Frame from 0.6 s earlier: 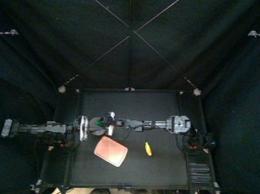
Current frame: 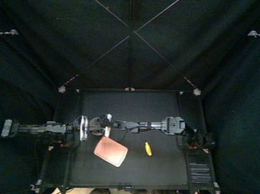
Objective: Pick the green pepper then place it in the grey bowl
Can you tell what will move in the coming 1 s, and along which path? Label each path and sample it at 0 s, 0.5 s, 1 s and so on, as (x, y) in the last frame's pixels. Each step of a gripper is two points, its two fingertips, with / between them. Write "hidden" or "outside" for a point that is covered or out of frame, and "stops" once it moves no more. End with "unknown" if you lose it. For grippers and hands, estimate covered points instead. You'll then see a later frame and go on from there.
right gripper: (95, 121)/(94, 131) (106, 122)/(105, 133) (117, 123)/(117, 133)

